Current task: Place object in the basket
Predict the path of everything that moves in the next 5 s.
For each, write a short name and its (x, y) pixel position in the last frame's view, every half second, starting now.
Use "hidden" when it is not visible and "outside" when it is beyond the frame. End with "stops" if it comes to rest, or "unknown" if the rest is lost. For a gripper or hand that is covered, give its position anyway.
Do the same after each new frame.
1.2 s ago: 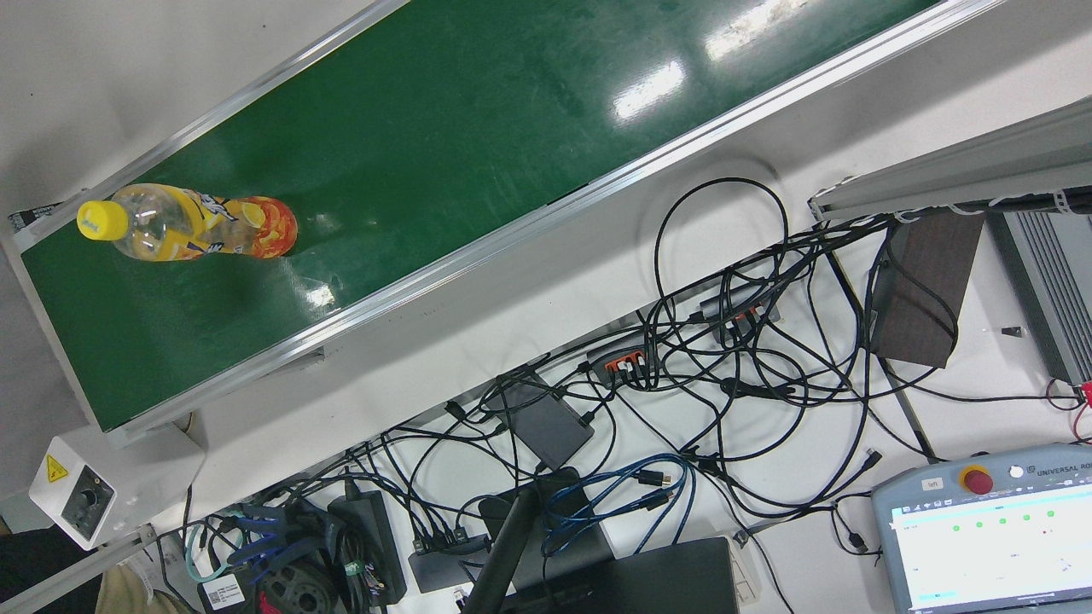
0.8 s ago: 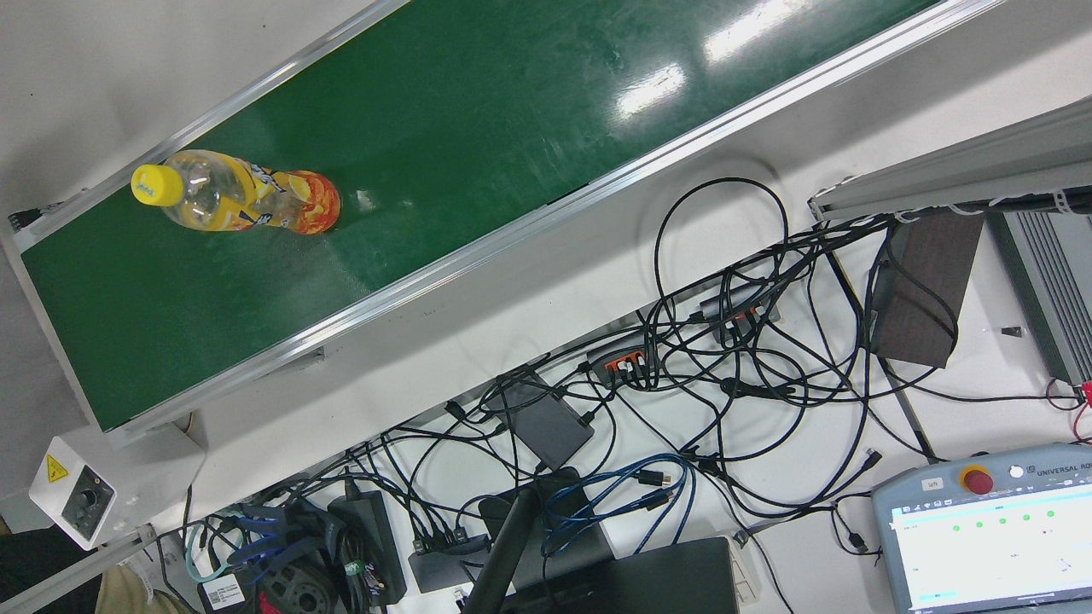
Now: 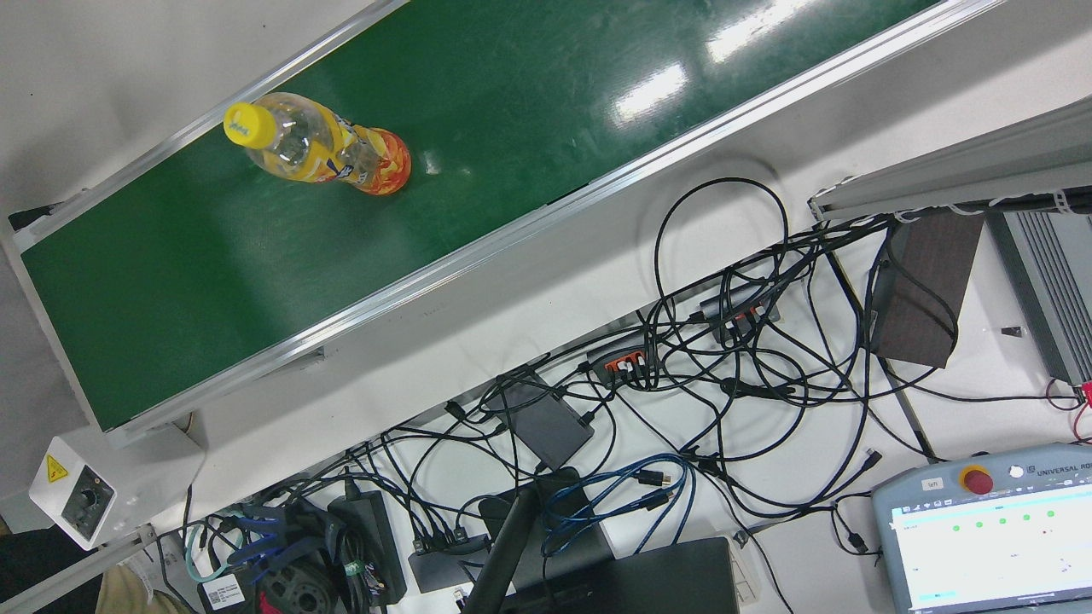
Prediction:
yellow-capped plastic drink bottle: (321, 145) (383, 108) (445, 72) (515, 38) (583, 16) (651, 8) (718, 0) hidden hidden hidden hidden

